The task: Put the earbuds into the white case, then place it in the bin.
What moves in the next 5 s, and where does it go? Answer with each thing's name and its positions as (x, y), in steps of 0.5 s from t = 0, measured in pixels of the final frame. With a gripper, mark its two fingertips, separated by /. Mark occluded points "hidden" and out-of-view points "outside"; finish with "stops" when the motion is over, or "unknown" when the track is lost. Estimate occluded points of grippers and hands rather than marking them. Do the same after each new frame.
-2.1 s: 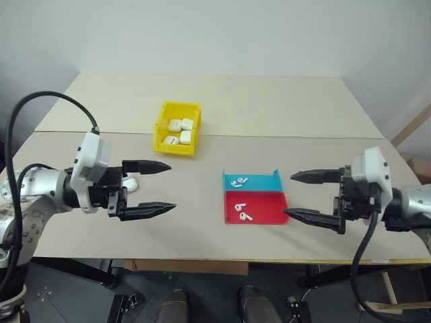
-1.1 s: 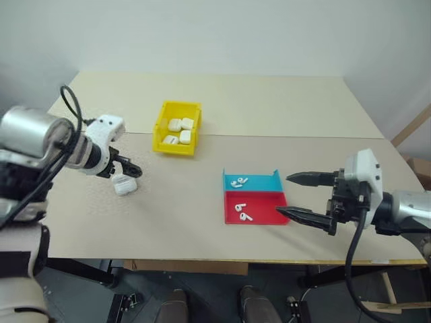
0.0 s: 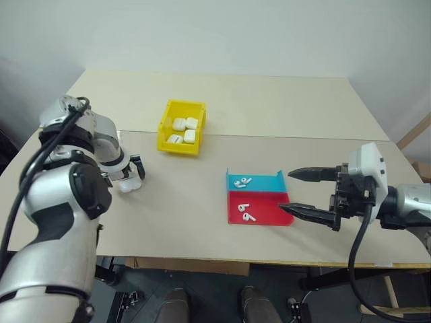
white charging case: (126, 182) (126, 182) (142, 169) (163, 153) (183, 137) (191, 184) (191, 201) (191, 208) stops
left gripper: (111, 186)/(143, 178) (117, 186)/(147, 180) (137, 172)/(160, 173) (161, 154)/(178, 162) (185, 136)/(195, 152) (193, 175)/(197, 206) (193, 191)/(196, 222) (193, 199)/(196, 230) (192, 200)/(195, 231) stops
right gripper: (288, 174)/(278, 205) (289, 172)/(279, 203) (287, 170)/(277, 201) (285, 168)/(276, 199) (283, 166)/(274, 196) (263, 177)/(258, 206) (245, 198)/(241, 218) (244, 206)/(241, 220) (243, 211)/(241, 224) (243, 213)/(241, 223) (243, 215)/(242, 219)

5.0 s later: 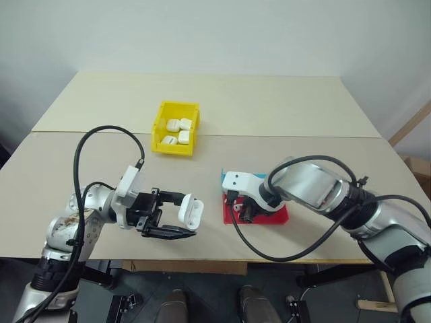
white charging case: (191, 211) (188, 203) (188, 181) (196, 169) (198, 166) (198, 167) (196, 165) (191, 167) (187, 170) (183, 172) (182, 170)
white earbud: hidden hidden (234, 128) (208, 145) (201, 152) (204, 158) (203, 160) (198, 162) (193, 165) (189, 166) (188, 165)
white earbud: hidden hidden (242, 180) (242, 180) (242, 180) hidden (242, 180) (239, 180) (237, 180) (237, 180) (239, 170)
left gripper: (193, 201)/(197, 233) (190, 194)/(193, 224) (190, 173)/(195, 203) (198, 163)/(205, 190) (199, 161)/(208, 187) (200, 162)/(208, 188) (198, 159)/(206, 187) (193, 160)/(202, 188) (188, 163)/(198, 191) (185, 165)/(195, 193) (184, 164)/(194, 191)
right gripper: (243, 215)/(242, 219) (244, 195)/(242, 199) (232, 125)/(228, 133) (206, 141)/(201, 149) (200, 146)/(195, 156) (209, 139)/(197, 164) (234, 131)/(222, 165) (239, 143)/(239, 169) (233, 160)/(239, 176) (233, 172)/(238, 182) (236, 167)/(239, 173)

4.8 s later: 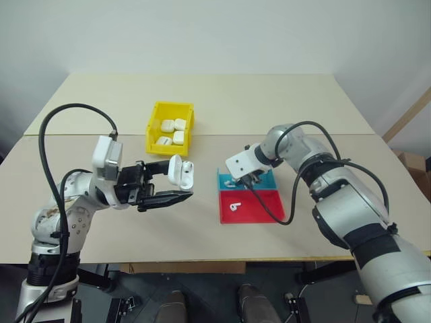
white charging case: (181, 172) (183, 168) (185, 163) (202, 156) (209, 158) (209, 159) (209, 158) (211, 158) (222, 161) (229, 164) (229, 164)
white earbud: (187, 167) (190, 163) (193, 158) (209, 151) (215, 153) (215, 154) (216, 153) (218, 153) (227, 156) (234, 159) hidden
white earbud: (236, 180) (242, 154) (248, 128) (224, 126) (216, 149) (215, 161) (215, 164) (216, 164) (226, 166) (233, 169) hidden
left gripper: (183, 166)/(193, 193) (185, 161)/(195, 189) (187, 157)/(197, 184) (204, 152)/(214, 178) (211, 154)/(220, 180) (211, 155)/(220, 181) (211, 153)/(220, 179) (213, 153)/(221, 179) (224, 155)/(231, 181) (231, 158)/(237, 183) (229, 155)/(235, 180)
right gripper: (233, 177)/(238, 184) (240, 151)/(241, 158) (248, 126)/(244, 133) (223, 122)/(219, 131) (216, 144)/(211, 155) (214, 153)/(208, 170) (213, 155)/(208, 184) (222, 155)/(220, 179) (221, 135)/(220, 143) (215, 140)/(215, 144) (228, 147)/(230, 151)

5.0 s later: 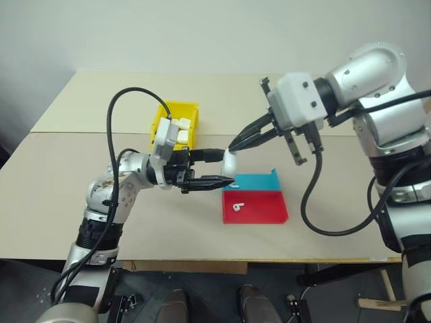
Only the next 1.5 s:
white charging case: (229, 164) (210, 143) (175, 102) (182, 126)
left gripper: (229, 155)/(235, 180) (209, 137)/(218, 159) (168, 102)/(185, 108) (172, 119)/(193, 118)
right gripper: (228, 147)/(230, 151) (269, 148)/(269, 151) (255, 149)/(255, 152) (254, 150)/(254, 153)

